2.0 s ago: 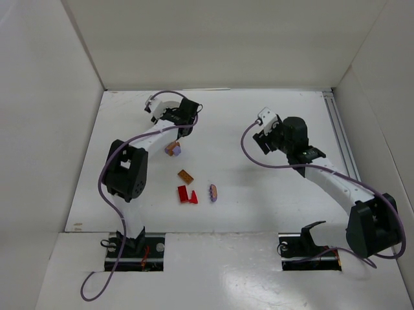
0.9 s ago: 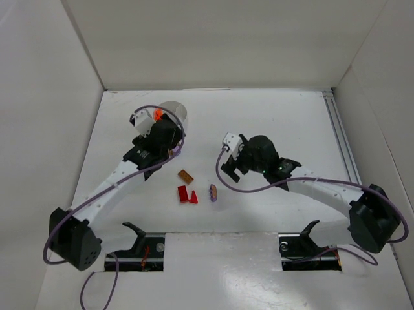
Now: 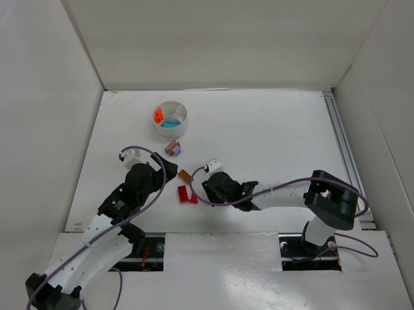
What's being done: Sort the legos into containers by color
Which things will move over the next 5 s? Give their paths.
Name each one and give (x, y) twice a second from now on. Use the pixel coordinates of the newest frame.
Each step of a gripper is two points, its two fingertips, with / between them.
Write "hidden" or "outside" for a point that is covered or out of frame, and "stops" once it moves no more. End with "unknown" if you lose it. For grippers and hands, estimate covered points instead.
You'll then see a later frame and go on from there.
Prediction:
purple oval lego with orange pattern: hidden hidden hidden (179, 102) (176, 103) (175, 105) hidden (182, 118) stops
robot's left gripper: (158, 178)/(176, 165) (160, 181)/(178, 167) (142, 180)/(155, 161) (142, 177)/(155, 160) (143, 178)/(157, 161) (143, 177)/(158, 160) (145, 170)/(160, 155) (155, 160)/(166, 146) (165, 157)/(170, 142) (168, 150)/(176, 137) (169, 150)/(181, 141)
robot's right gripper: (208, 196)/(217, 190) (199, 177)/(203, 173) (190, 111)/(194, 107) (179, 105)/(182, 101) (175, 108)/(178, 104) (173, 111)/(179, 104) (175, 115)/(181, 107) (202, 116)/(211, 105) (213, 124)/(223, 114) (224, 121)/(234, 111) (226, 121)/(237, 112)

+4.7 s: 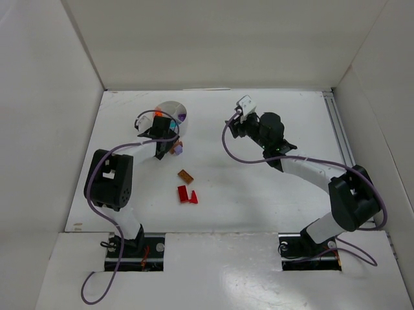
small lavender lego brick: (178, 150) (178, 151) (178, 151) (193, 148) (204, 144) (206, 140) (207, 139) (208, 138) (209, 150) (208, 148) (187, 123)
light purple lego brick: hidden hidden hidden (197, 137) (198, 135) (199, 131) (200, 130) (200, 129) (194, 130) (179, 133) (166, 148)
brown lego piece: (175, 147) hidden hidden hidden hidden hidden hidden hidden (198, 133) hidden hidden
robot's left gripper: (164, 151)/(174, 140) (169, 152)/(181, 143) (169, 150)/(180, 142) (179, 139)/(190, 133) (195, 144)/(205, 137) (194, 141)/(202, 132) (194, 138)/(202, 131) (195, 137)/(204, 131) (196, 140)/(205, 134) (173, 140)/(183, 131) (150, 157)/(160, 147)
robot's right gripper: (225, 121)/(236, 111) (227, 121)/(237, 112) (227, 123)/(237, 113) (228, 149)/(237, 137) (207, 159)/(217, 148) (204, 152)/(214, 143) (200, 144)/(209, 138) (197, 143)/(203, 138) (200, 149)/(205, 144) (209, 161)/(213, 154) (185, 117)/(189, 110)

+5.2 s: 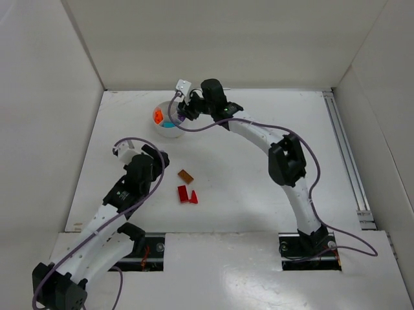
light purple lego brick: (162, 152) (159, 154) (158, 154) (159, 154) (166, 147) (173, 138) (172, 136) (171, 134) (170, 132) (173, 136) (188, 155)
brown lego piece: hidden hidden hidden hidden hidden (179, 139) (178, 139) (177, 138) (173, 135) (178, 137) (193, 152)
robot's left gripper: (154, 164)/(164, 154) (152, 166)/(162, 156) (151, 166)/(161, 156) (151, 166)/(161, 156) (159, 157)/(169, 149) (171, 145)/(177, 138) (169, 144)/(175, 138) (169, 141)/(174, 136) (169, 142)/(176, 136) (167, 146)/(179, 139) (169, 142)/(187, 142)
robot's right gripper: (178, 113)/(181, 106) (177, 111)/(179, 105) (178, 113)/(182, 107) (178, 119)/(184, 105) (196, 116)/(206, 98) (179, 154)/(189, 140) (170, 150)/(177, 140) (165, 145)/(171, 137) (167, 143)/(172, 138) (170, 149)/(174, 144) (192, 157)/(192, 150)

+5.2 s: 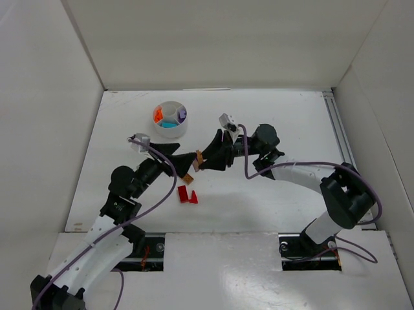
light purple lego brick: (195, 164) (199, 162) (198, 165) (195, 168) (194, 168) (190, 160) (185, 149) hidden hidden hidden hidden
brown lego piece: (199, 158) (204, 160) (204, 163) (201, 167) (201, 167) (214, 156) (233, 141) (239, 139) (240, 141) (240, 144) (236, 146)
robot's left gripper: (179, 143)/(196, 152) (196, 159)/(204, 178) (197, 159)/(204, 176) (194, 161)/(200, 174) (198, 166)/(201, 173) (193, 161)/(197, 167) (179, 128)/(185, 128) (176, 107)/(182, 105) (176, 106)/(182, 105) (177, 106)/(184, 105) (177, 110)/(188, 109)
robot's right gripper: (198, 165)/(196, 158) (205, 168)/(202, 161) (204, 170)/(200, 163) (201, 176)/(197, 169) (200, 177)/(195, 169) (219, 157)/(217, 150) (231, 150)/(231, 143) (237, 146)/(238, 140) (238, 150)/(239, 144) stops

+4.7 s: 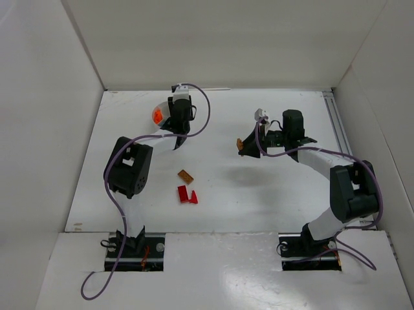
brown lego piece: (240, 144) (234, 147) (228, 150) (223, 154) (219, 156) hidden hidden hidden hidden (181, 120) (169, 110)
robot's left gripper: (178, 107)/(185, 106) (175, 108)/(189, 107) (182, 101)/(201, 103) (209, 141)/(216, 154) (209, 147)/(215, 155) (215, 153)/(220, 158) (218, 155)/(222, 158) (221, 156)/(222, 157) (214, 142)/(216, 142) (168, 113)/(171, 112) (165, 105)/(167, 104)
robot's right gripper: (238, 152)/(239, 146) (238, 152)/(239, 146) (229, 153)/(230, 146) (221, 163)/(221, 154) (220, 164)/(222, 156) (219, 162)/(222, 153) (220, 165)/(223, 156) (221, 164)/(224, 155) (214, 167)/(223, 144) (230, 160)/(243, 139) (249, 159)/(264, 142)

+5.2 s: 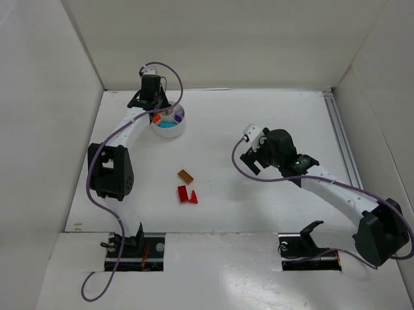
flat brown lego plate: (186, 176) (186, 176) (185, 176) (185, 176) (185, 176) (189, 175) (203, 170) (203, 171) (193, 153) (174, 114) (167, 101)
robot's left gripper: (164, 105)/(166, 104) (154, 112)/(172, 106) (149, 143)/(171, 132) (145, 149)/(165, 136) (147, 150)/(167, 138) (160, 154)/(180, 144) (193, 160)/(201, 163) (199, 163)/(201, 164) (190, 152)/(192, 152) (162, 106)/(164, 104) (160, 98)/(163, 96)
robot's right gripper: (248, 162)/(262, 145) (239, 166)/(252, 148) (195, 184)/(203, 166) (186, 188)/(193, 172) (186, 183)/(189, 176) (193, 182)/(196, 174) (205, 177)/(207, 168) (206, 178)/(208, 169) (205, 181)/(213, 157) (223, 168)/(236, 148) (240, 158)/(255, 141)

